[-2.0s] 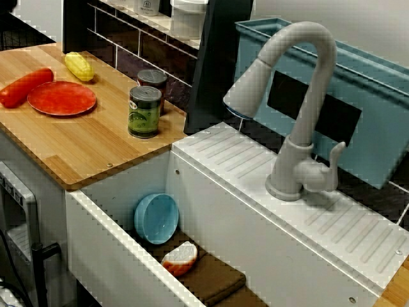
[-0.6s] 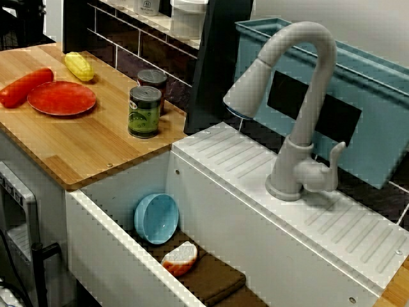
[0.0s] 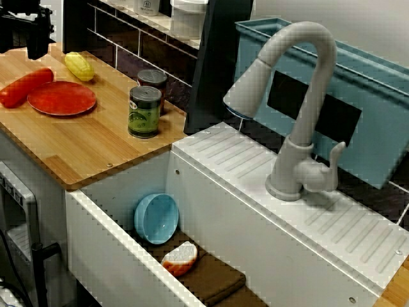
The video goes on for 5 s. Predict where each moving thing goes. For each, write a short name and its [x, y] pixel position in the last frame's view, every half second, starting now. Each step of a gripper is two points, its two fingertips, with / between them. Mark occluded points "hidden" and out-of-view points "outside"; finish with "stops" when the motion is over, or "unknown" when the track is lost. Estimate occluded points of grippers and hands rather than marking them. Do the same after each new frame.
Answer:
red toy sausage: [26, 87] [26, 87] [26, 87] [26, 87] [26, 87] [25, 87] [27, 86] [28, 79] [30, 66] [32, 58] [31, 56]
red plate: [62, 98] [62, 98] [62, 98] [62, 98] [62, 98] [61, 98] [62, 99] [65, 98] [64, 91] [62, 87] [61, 86]
black robot gripper: [2, 52]/[35, 59] [0, 65]/[28, 73] [0, 72]/[29, 80] [2, 83]/[33, 89] [4, 88]/[35, 94] [7, 88]/[31, 94] [10, 88]/[32, 94] [11, 81]/[34, 87] [12, 67]/[35, 73] [13, 59]/[36, 65] [12, 57]/[36, 63]

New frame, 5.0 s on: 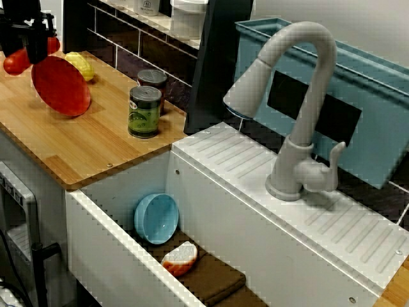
red toy sausage: [31, 56] [29, 55] [31, 55] [34, 50] [42, 52] [54, 60] [54, 68] [50, 79] [50, 93] [50, 98] [50, 98]
red plate: [61, 86] [57, 92] [57, 100] stops
black robot gripper: [12, 57]/[36, 63] [11, 57]/[34, 63] [12, 57]/[35, 63] [15, 51]/[39, 58] [24, 53]/[47, 59] [35, 61]/[59, 67] [35, 68]/[58, 75] [32, 78]/[56, 85] [30, 84]/[59, 90] [32, 85]/[63, 91] [47, 69]/[76, 77]

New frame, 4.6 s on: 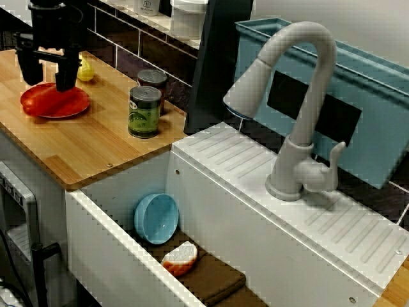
black robot gripper: [33, 84]/[64, 91] [50, 65]/[79, 74] [66, 63]/[92, 74] [84, 75]/[99, 82] [95, 87]/[101, 89] [100, 92]/[107, 94] [109, 100]/[115, 102] [114, 110]/[121, 112] [118, 122]/[125, 124] [113, 119]/[121, 121] [118, 125]/[125, 127]

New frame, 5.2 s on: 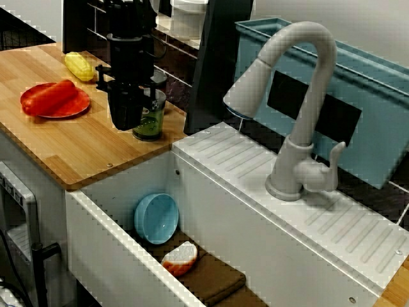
black robot gripper: [121, 128]/[128, 130] [139, 132]/[146, 134] [156, 128]/[163, 130] [158, 121]/[165, 123] [150, 103]/[157, 104] [144, 90]/[151, 90] [141, 82]/[149, 81] [140, 76]/[148, 75] stops

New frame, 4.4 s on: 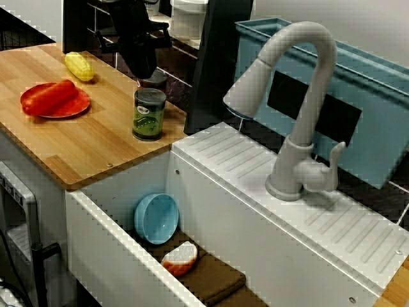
green can: [149, 114] [149, 114] [149, 114] [149, 114] [149, 114] [149, 114] [148, 118] [147, 126] [146, 134] [164, 214] [168, 230]
black robot gripper: [140, 79]/[148, 78] [140, 76]/[148, 75] [140, 73]/[149, 73] [141, 71]/[149, 70] [141, 77]/[150, 76] [143, 81]/[152, 81] [143, 91]/[152, 91] [142, 101]/[150, 100] [140, 110]/[149, 109] [139, 116]/[148, 115] [133, 106]/[141, 105]

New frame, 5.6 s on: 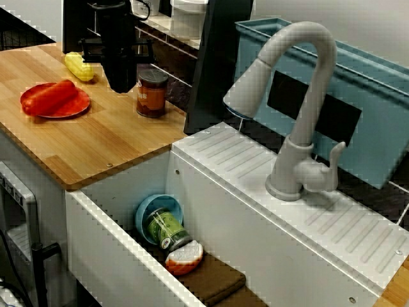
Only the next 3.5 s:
black robot gripper: [118, 92]/[126, 92] [102, 89]/[128, 94] [96, 89]/[124, 100] [93, 93]/[123, 101] [85, 98]/[117, 102] [86, 102]/[119, 104] [89, 107]/[123, 107] [91, 111]/[126, 110]

